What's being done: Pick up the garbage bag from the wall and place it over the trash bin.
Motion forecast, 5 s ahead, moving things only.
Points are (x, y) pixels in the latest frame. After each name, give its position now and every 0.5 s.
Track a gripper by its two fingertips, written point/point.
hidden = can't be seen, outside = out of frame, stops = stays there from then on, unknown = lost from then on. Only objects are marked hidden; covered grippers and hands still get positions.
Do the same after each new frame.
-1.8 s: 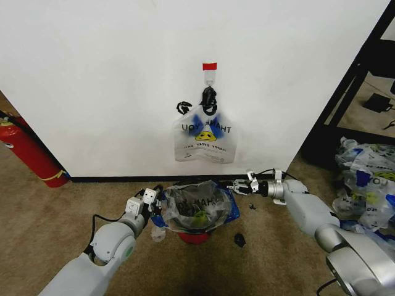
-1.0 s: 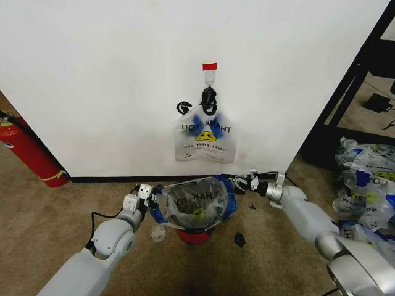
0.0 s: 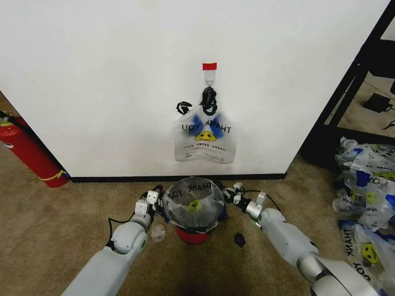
robot's left gripper: (160, 195)/(160, 195) (161, 202)/(163, 203) (137, 201)/(150, 206) (131, 204)/(152, 212) (142, 215)/(159, 232) (152, 209)/(168, 224) (161, 213)/(168, 220) (164, 221)/(164, 221) (159, 232)/(159, 232) (167, 233)/(170, 240) (161, 233)/(163, 255)
robot's right gripper: (214, 185)/(214, 185) (219, 194)/(218, 195) (242, 202)/(238, 211) (252, 188)/(244, 202) (242, 214)/(239, 240) (236, 218)/(231, 243) (229, 218)/(225, 228) (224, 225)/(224, 225) (224, 231)/(224, 231) (236, 234)/(234, 245) (247, 213)/(243, 231)

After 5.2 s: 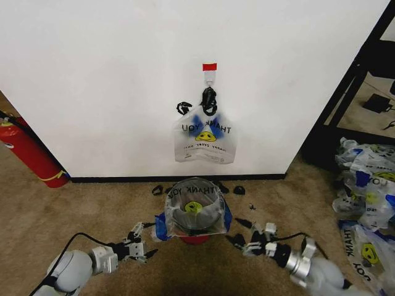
translucent smiley garbage bag with blue handles: (194, 209) (194, 209) (194, 209) (195, 214) (199, 214) (196, 202) (183, 202) (174, 210) (168, 222) stops
red trash bin with black rim: (194, 211) (194, 211) (194, 211) (195, 213) (198, 211) (195, 203) (180, 205) (172, 212) (166, 221) stops
robot's left gripper: (153, 224)/(155, 248) (138, 207)/(148, 227) (139, 209)/(148, 229) (138, 207)/(149, 226) (119, 182)/(138, 196) (161, 189)/(188, 200) (187, 206)/(199, 209) (176, 207)/(176, 207) (161, 207)/(161, 207) (160, 212)/(160, 212) (172, 213)/(172, 213)
robot's right gripper: (233, 221)/(226, 236) (236, 224)/(220, 218) (223, 218)/(209, 209) (220, 218)/(214, 214) (226, 188)/(226, 188) (215, 186)/(215, 186) (201, 185)/(200, 186) (193, 193)/(192, 193) (187, 204)/(187, 204) (188, 208)/(188, 208) (194, 201)/(194, 202)

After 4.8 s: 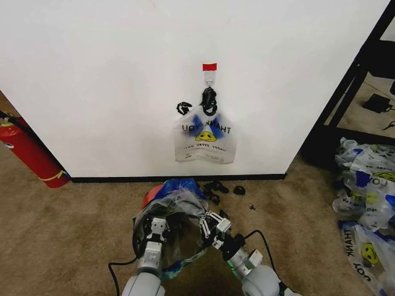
translucent smiley garbage bag with blue handles: (171, 224) (165, 221) (168, 220) (175, 207) (189, 195) (197, 188) (197, 185) (197, 182) (193, 183) (193, 178) (194, 173)
red trash bin with black rim: (169, 223) (163, 223) (166, 221) (174, 207) (189, 194) (197, 186) (197, 183) (200, 179) (198, 179) (198, 175) (200, 171)
robot's left gripper: (159, 211)/(159, 211) (176, 209)/(176, 209) (171, 206)/(171, 206) (190, 220)/(190, 220) (166, 206)/(174, 209) (162, 209)/(183, 214) (166, 211)/(181, 214) (171, 212)/(173, 213) (168, 211)/(168, 211) (176, 221)/(179, 222) (175, 211)/(188, 208)
robot's right gripper: (195, 202)/(195, 202) (187, 206)/(187, 206) (184, 214)/(184, 214) (198, 190)/(198, 190) (217, 181)/(217, 181) (223, 177)/(223, 177) (222, 174)/(222, 174) (227, 172)/(226, 172) (224, 174)/(224, 174) (225, 170)/(225, 170) (226, 168)/(226, 168)

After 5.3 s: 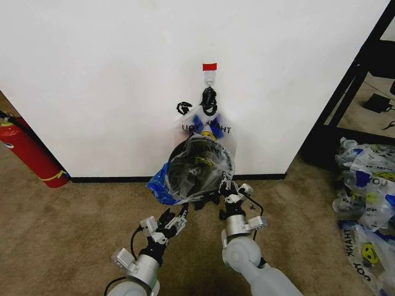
translucent smiley garbage bag with blue handles: (194, 172) (194, 172) (193, 173) (194, 173) (195, 174) (197, 176) (197, 177) (198, 179) (200, 182) (204, 184) (204, 183)
red trash bin with black rim: (200, 169) (200, 169) (199, 170) (200, 169) (198, 170) (199, 172) (201, 173) (200, 174) (199, 176) (199, 179) (198, 179)
robot's left gripper: (171, 210)/(187, 204) (173, 205)/(187, 199) (179, 203)/(184, 201) (182, 203)/(182, 203) (175, 203)/(175, 203) (169, 206)/(171, 206) (155, 209)/(171, 212) (152, 204)/(174, 216) (149, 189)/(168, 202) (167, 196)/(181, 213) (178, 201)/(184, 206)

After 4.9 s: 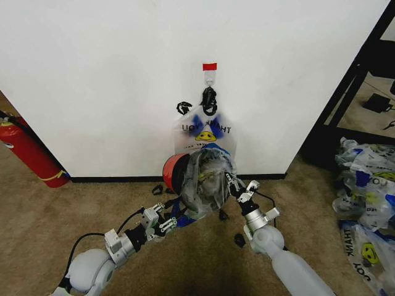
translucent smiley garbage bag with blue handles: (204, 183) (202, 184) (202, 185) (199, 189) (196, 192) (195, 189) (194, 187) (192, 188) (192, 194) (195, 208) (197, 222)
red trash bin with black rim: (199, 179) (197, 180) (200, 183) (196, 185) (193, 187) (195, 185) (196, 184) (195, 185) (194, 192) (194, 207) (193, 222)
robot's left gripper: (178, 200)/(185, 208) (176, 202)/(176, 202) (172, 195)/(172, 195) (164, 199)/(165, 199) (163, 195)/(163, 195) (156, 189)/(164, 196) (147, 197)/(162, 215) (150, 193)/(168, 208) (150, 192)/(168, 210) (146, 186)/(165, 210) (160, 169)/(179, 188)
robot's right gripper: (226, 167)/(226, 167) (224, 168)/(224, 168) (226, 171)/(226, 171) (225, 173)/(225, 173) (222, 174)/(222, 174) (219, 175)/(219, 175) (223, 175)/(222, 175) (222, 181)/(222, 181) (223, 178)/(222, 178) (220, 180)/(220, 180) (213, 200)/(213, 200)

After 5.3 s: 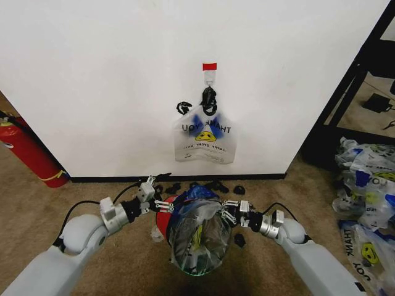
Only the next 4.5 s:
translucent smiley garbage bag with blue handles: (199, 231) (192, 232) (189, 215) (185, 204) (177, 197) (170, 205) (163, 213) (160, 218) (173, 213) (186, 208)
red trash bin with black rim: (193, 231) (188, 233) (188, 212) (186, 203) (177, 200) (170, 206) (163, 212) (160, 216) (173, 213) (187, 210)
robot's left gripper: (167, 174)/(183, 193) (156, 173)/(170, 189) (150, 160)/(168, 175) (160, 175)/(181, 180) (175, 196)/(181, 195) (169, 198)/(169, 198) (164, 197)/(164, 197) (158, 197)/(158, 197) (187, 207)/(187, 207) (166, 183)/(166, 183)
robot's right gripper: (209, 203)/(209, 204) (205, 202)/(205, 202) (212, 187)/(212, 187) (209, 187)/(209, 187) (201, 182)/(201, 182) (192, 189)/(192, 189) (184, 198)/(184, 198) (183, 199)/(183, 199) (196, 190)/(196, 190) (211, 198)/(211, 198)

